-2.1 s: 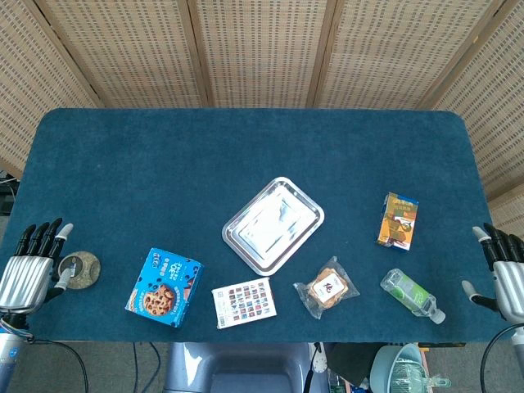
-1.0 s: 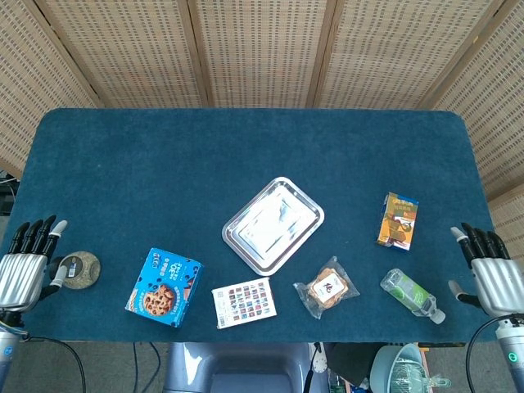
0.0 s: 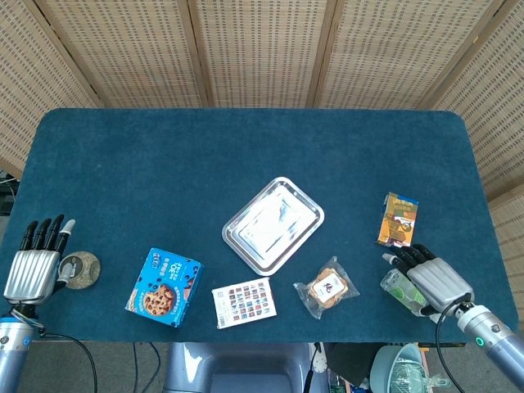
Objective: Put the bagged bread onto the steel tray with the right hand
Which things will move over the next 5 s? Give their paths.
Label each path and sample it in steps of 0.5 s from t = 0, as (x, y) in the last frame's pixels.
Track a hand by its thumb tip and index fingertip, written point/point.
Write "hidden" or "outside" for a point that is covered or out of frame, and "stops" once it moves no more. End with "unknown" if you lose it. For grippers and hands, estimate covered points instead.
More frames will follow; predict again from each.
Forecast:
left robot hand: (69, 264)/(73, 220) (60, 262)/(61, 218) (64, 263)/(67, 219) (64, 266)/(67, 222) (66, 267)/(70, 222) (68, 269)/(73, 225) stops
right robot hand: (413, 310)/(385, 255) (398, 310)/(368, 264) (388, 307)/(358, 261) (373, 312)/(344, 266) (355, 320)/(325, 275) (338, 322)/(308, 279) (331, 319)/(301, 277) (329, 318)/(302, 277) (328, 318)/(301, 278) (326, 314)/(303, 280) (326, 310)/(308, 285)

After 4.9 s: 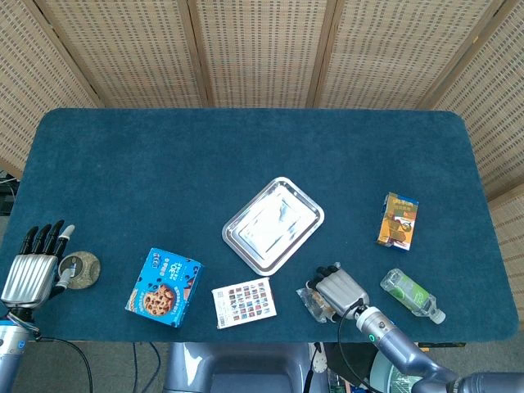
bagged bread: (328, 292) (329, 288) (321, 280) (308, 268) (294, 251) (279, 236) (269, 231) (264, 230) stops
left robot hand: (68, 269)/(72, 226) (69, 270)/(73, 227) (69, 270)/(74, 227) (68, 270)/(73, 226) (67, 270)/(72, 226) (64, 270)/(66, 225) (60, 271)/(61, 226) (56, 271)/(57, 226) stops
right robot hand: (326, 311)/(308, 286) (325, 307)/(307, 282) (319, 299)/(299, 274) (306, 286)/(284, 262) (292, 268)/(272, 246) (278, 251)/(257, 233) (269, 244)/(247, 225) (266, 242)/(242, 219) (269, 245)/(243, 218) (275, 247)/(245, 212) (295, 243)/(265, 198)

